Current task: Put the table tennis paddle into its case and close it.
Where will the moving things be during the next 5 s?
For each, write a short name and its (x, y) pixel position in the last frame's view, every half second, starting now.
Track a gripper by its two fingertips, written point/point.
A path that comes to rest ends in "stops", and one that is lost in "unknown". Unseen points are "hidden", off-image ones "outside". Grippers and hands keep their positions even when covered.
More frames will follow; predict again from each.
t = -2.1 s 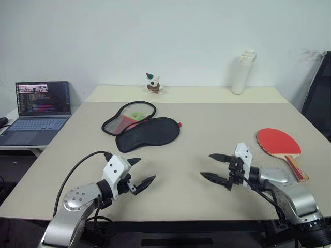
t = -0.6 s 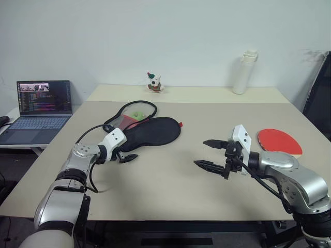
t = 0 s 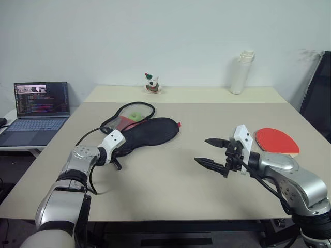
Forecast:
red and black paddle case: (140, 128) (174, 133) (182, 132) (183, 134) (183, 135) (182, 134) (188, 137) (200, 140) stops
green apple zipper charm: (136, 116) (160, 121) (165, 122) (164, 122) (163, 122) (162, 123) (166, 124) (176, 127) stops
left gripper: (130, 147)/(132, 150) (178, 154)/(179, 157) (172, 145)/(176, 150) (153, 137)/(160, 144) (144, 134)/(152, 141) (146, 133)/(154, 140) (154, 135)/(161, 143) (164, 136)/(171, 147) (166, 136)/(173, 147) (169, 136)/(175, 146) (174, 135)/(179, 146)
right gripper: (204, 141)/(194, 158) (213, 139)/(202, 156) (218, 143)/(205, 155) (220, 147)/(205, 153) (206, 145)/(194, 154) (187, 146)/(182, 156) (201, 153)/(199, 155) (223, 154)/(222, 156) (238, 144)/(233, 147) (270, 139)/(255, 142) (293, 153)/(275, 156)

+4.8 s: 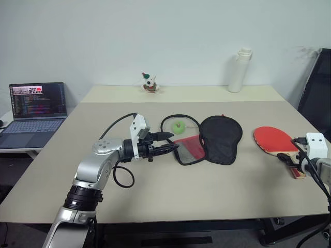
red table tennis paddle: (277, 146) (275, 145) (274, 143) (240, 113) (221, 124) (220, 127) (221, 128) (221, 128) (220, 131) stops
left gripper: (174, 135)/(179, 146) (174, 135)/(178, 146) (167, 141)/(172, 152) (163, 141)/(169, 152) (167, 142)/(172, 153) (167, 142)/(173, 153) (168, 142)/(173, 152) (168, 142)/(173, 153) (167, 142)/(172, 153) (167, 143)/(172, 153) (164, 142)/(168, 151)
right gripper: (295, 152)/(277, 154) (290, 153)/(271, 158) (282, 153)/(275, 156) (245, 132)/(240, 133) (224, 138)/(219, 139) (224, 141)/(218, 143) (225, 142)/(213, 144) (226, 143)/(212, 145) (226, 147)/(212, 149) (226, 147)/(211, 150) (224, 143)/(210, 146)

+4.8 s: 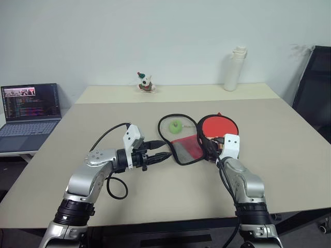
red and black paddle case: (200, 139) (200, 139) (200, 139) (200, 139) (200, 139) (202, 139) (203, 139) (213, 136) (219, 136) stops
left gripper: (167, 143)/(172, 153) (159, 141)/(162, 147) (155, 140)/(157, 142) (174, 133)/(175, 135) (185, 121)/(186, 123) (169, 132)/(170, 134) (173, 141)/(173, 143) (193, 130)/(194, 133) (212, 127)/(213, 129) (197, 130)/(198, 132) (179, 129)/(180, 131)
right gripper: (222, 145)/(208, 147) (228, 140)/(212, 145) (231, 137)/(215, 145) (232, 142)/(217, 153) (240, 146)/(224, 156) (240, 149)/(225, 160) (238, 149)/(223, 160) (242, 150)/(226, 160) (248, 150)/(231, 160) (249, 144)/(233, 148) (240, 141)/(228, 143)

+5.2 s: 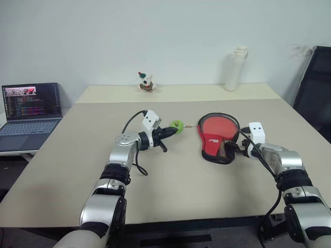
red table tennis paddle: (220, 132) (214, 133) (210, 132) (185, 148) (178, 163) (182, 169) stops
red and black paddle case: (219, 137) (214, 137) (210, 137) (185, 153) (179, 170) (183, 177) stops
green apple zipper charm: (176, 127) (173, 127) (170, 128) (156, 133) (151, 141) (153, 144) (153, 145) (154, 145) (154, 145) (156, 142) (160, 137)
left gripper: (177, 128)/(178, 130) (172, 130)/(173, 132) (164, 139)/(166, 140) (164, 157)/(164, 159) (163, 168)/(163, 171) (162, 172)/(163, 174) (160, 167)/(162, 171) (154, 156)/(160, 160) (147, 144)/(157, 150) (148, 138)/(158, 144) (154, 133)/(161, 137)
right gripper: (235, 142)/(226, 144) (223, 143)/(219, 145) (214, 143)/(213, 146) (192, 159)/(191, 161) (189, 176)/(189, 179) (196, 183)/(195, 186) (196, 179)/(193, 183) (197, 169)/(190, 177) (198, 159)/(187, 171) (196, 153)/(183, 168) (192, 157)/(180, 172)

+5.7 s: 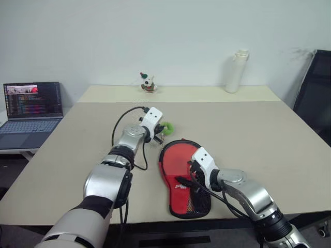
red table tennis paddle: (184, 169) (185, 171) (187, 172) (185, 171) (184, 170) (184, 170) (184, 170) (184, 170) (186, 170) (190, 171) (191, 177)
red and black paddle case: (185, 178) (186, 179) (187, 180) (186, 179) (185, 179) (185, 179) (185, 179) (185, 179) (188, 179) (191, 180) (190, 186)
green apple zipper charm: (165, 129) hidden hidden hidden (199, 144) (200, 144) (199, 144) (202, 144) (213, 145) (238, 178) (232, 198)
left gripper: (163, 126)/(165, 128) (186, 130)/(188, 132) (204, 138)/(205, 140) (201, 136)/(207, 141) (188, 134)/(197, 145) (181, 145)/(186, 161) (188, 154)/(192, 169) (188, 154)/(191, 169) (189, 156)/(193, 171) (192, 159)/(197, 173) (193, 158)/(198, 173)
right gripper: (187, 162)/(175, 178) (190, 171)/(176, 188) (191, 177)/(178, 196) (191, 176)/(178, 195) (198, 166)/(186, 182) (206, 147)/(194, 161) (204, 141)/(193, 152) (203, 142)/(196, 148) (215, 145)/(213, 147) (240, 181)/(237, 184) (236, 196)/(232, 203)

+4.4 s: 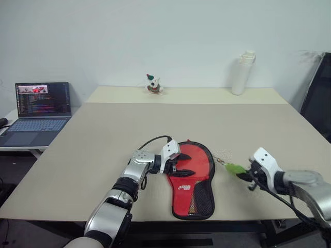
red table tennis paddle: (190, 171) (191, 176) (191, 182) (190, 184) (189, 184) (189, 184) (190, 181) (191, 169) (185, 167) (181, 166) (179, 167)
red and black paddle case: (191, 179) (190, 185) (188, 192) (187, 194) (186, 194) (186, 194) (187, 191) (191, 178) (185, 175) (182, 175) (181, 176)
green apple zipper charm: (236, 169) (234, 194) (227, 214) (213, 234) (204, 229) (206, 230) (208, 227) (218, 213) (221, 205) stops
left gripper: (192, 158)/(195, 173) (193, 158)/(197, 173) (194, 158)/(199, 172) (188, 153)/(193, 167) (175, 147)/(179, 161) (165, 160)/(167, 176) (164, 161)/(167, 177) (164, 161)/(168, 177) (165, 162)/(168, 178) (167, 161)/(171, 176) (171, 158)/(174, 173)
right gripper: (238, 173)/(236, 175) (237, 193)/(233, 200) (233, 208)/(229, 219) (225, 195)/(215, 204) (222, 160)/(217, 162) (214, 166)/(212, 169) (213, 161)/(212, 164) (211, 144)/(210, 147) (199, 141)/(198, 143) (193, 135)/(188, 139) (192, 128)/(180, 134)

